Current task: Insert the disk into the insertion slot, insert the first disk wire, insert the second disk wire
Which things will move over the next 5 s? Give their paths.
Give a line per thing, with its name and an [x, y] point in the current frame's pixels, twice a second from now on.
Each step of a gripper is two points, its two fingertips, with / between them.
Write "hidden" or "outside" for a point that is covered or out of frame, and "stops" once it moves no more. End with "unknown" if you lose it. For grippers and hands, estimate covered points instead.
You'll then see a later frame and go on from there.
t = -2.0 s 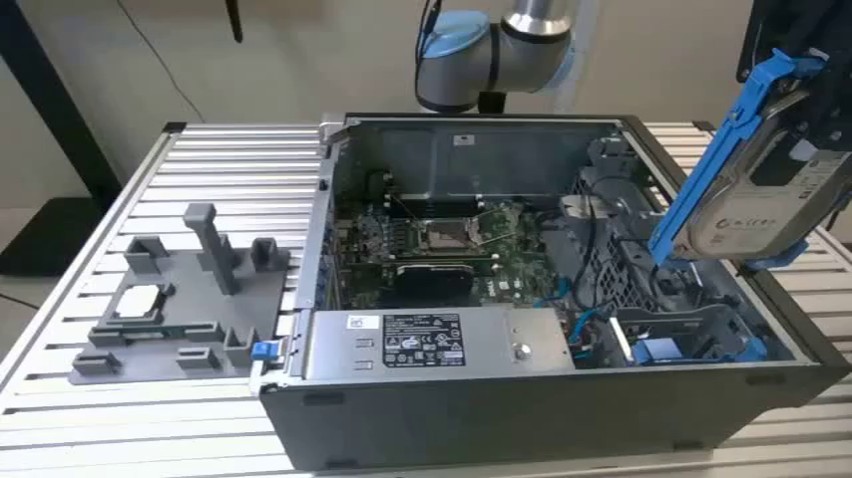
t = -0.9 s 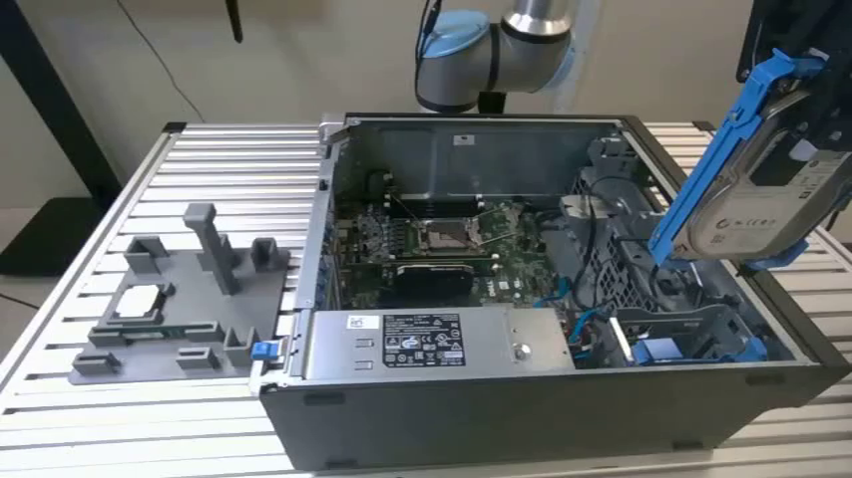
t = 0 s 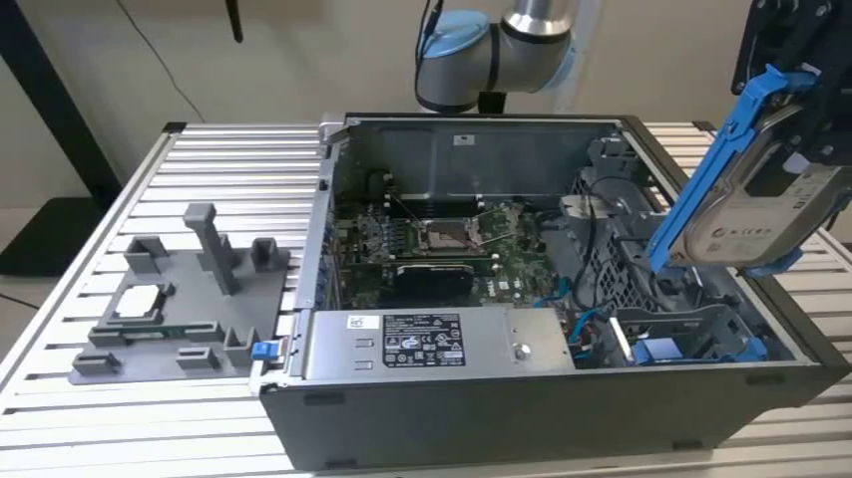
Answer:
hard disk in blue caddy: [775, 183] [766, 197] [759, 206] [756, 210] [753, 214] [749, 218] [745, 224] [740, 231] [735, 239] [728, 252] [722, 261]
gripper: [747, 184]/[747, 184] [742, 196]/[742, 196] [736, 207]/[736, 207] [733, 212]/[733, 212] [733, 212]/[733, 212] [730, 214]/[730, 214] [724, 220]/[724, 220] [719, 226]/[719, 226] [715, 236]/[715, 236] [714, 251]/[714, 251] [708, 259]/[708, 259]

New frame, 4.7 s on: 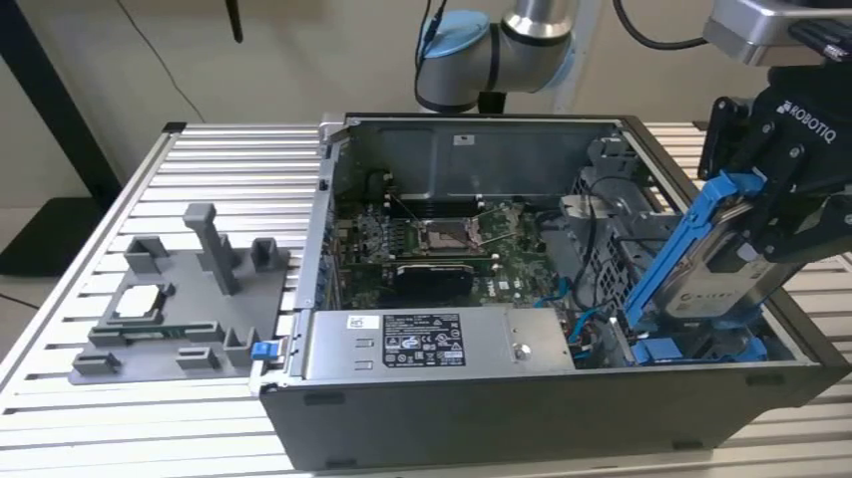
hard disk in blue caddy: [726, 256] [720, 264] [715, 271] [709, 282] [700, 300] [700, 300] [700, 301] [700, 302] [697, 297] [694, 295] [690, 303]
gripper: [712, 255]/[712, 255] [706, 263]/[706, 263] [702, 269]/[702, 269] [697, 276]/[697, 276] [695, 279]/[695, 279] [699, 272]/[699, 272] [676, 222]/[734, 304] [672, 226]/[725, 309] [681, 273]/[681, 273] [676, 270]/[676, 270] [664, 222]/[710, 305]

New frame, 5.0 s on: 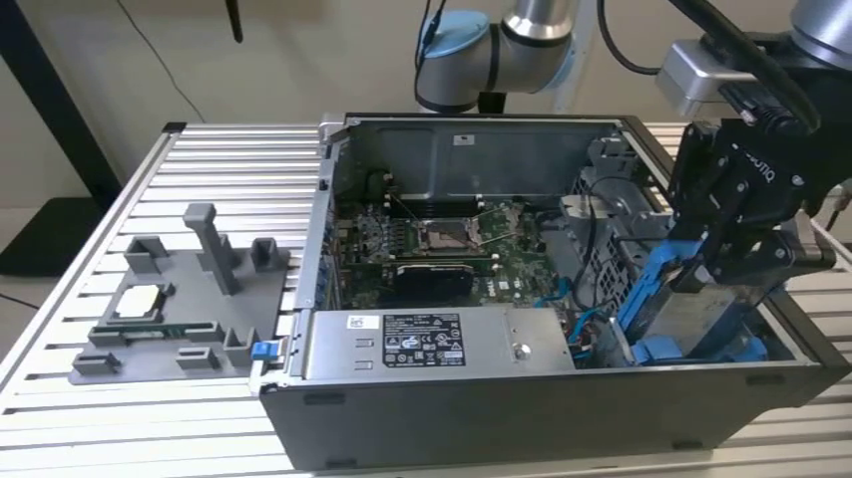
hard disk in blue caddy: [690, 303] [669, 337] [660, 351] stops
gripper: [664, 222]/[710, 305] [672, 208]/[720, 291] [674, 200]/[724, 283] [667, 190]/[713, 269] [666, 189]/[712, 267] [662, 184]/[706, 260] [658, 178]/[701, 252] [664, 180]/[708, 253] [667, 183]/[712, 257] [668, 189]/[713, 262] [670, 194]/[716, 267]

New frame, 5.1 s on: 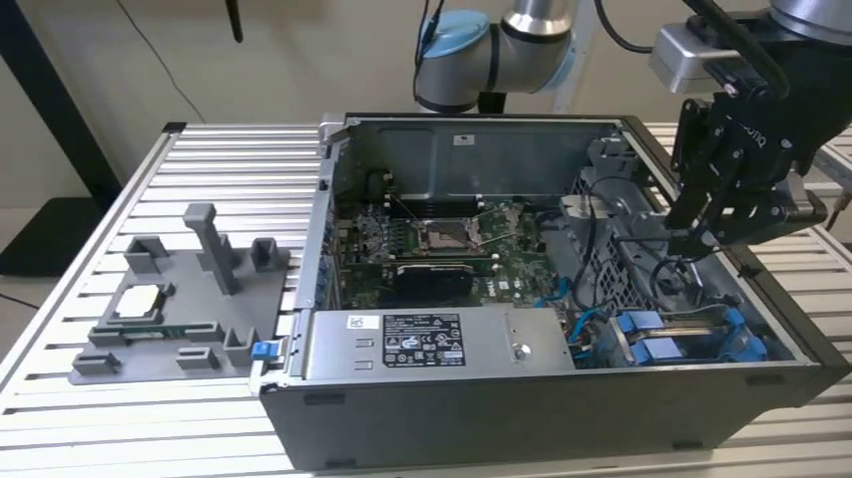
gripper: [669, 195]/[716, 268] [668, 199]/[714, 273] [682, 244]/[682, 244] [681, 244]/[681, 244] [681, 245]/[681, 245] [681, 246]/[681, 246] [684, 248]/[684, 248] [686, 253]/[686, 253] [686, 258]/[686, 258] stops

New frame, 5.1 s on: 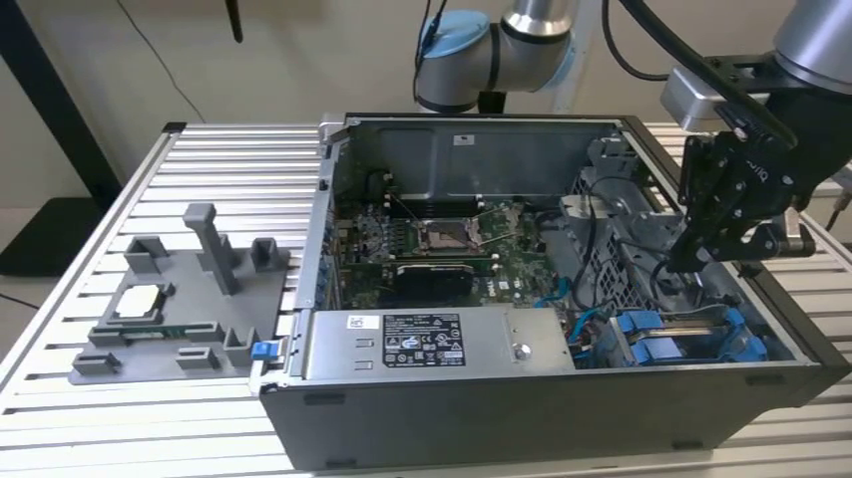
gripper: [685, 261]/[685, 261] [683, 263]/[683, 263] [683, 264]/[683, 264] [682, 268]/[682, 268] [689, 273]/[689, 273] [695, 281]/[695, 281] [696, 283]/[696, 283] [696, 283]/[696, 283] [697, 286]/[697, 286] [702, 291]/[702, 291] [707, 295]/[707, 295]

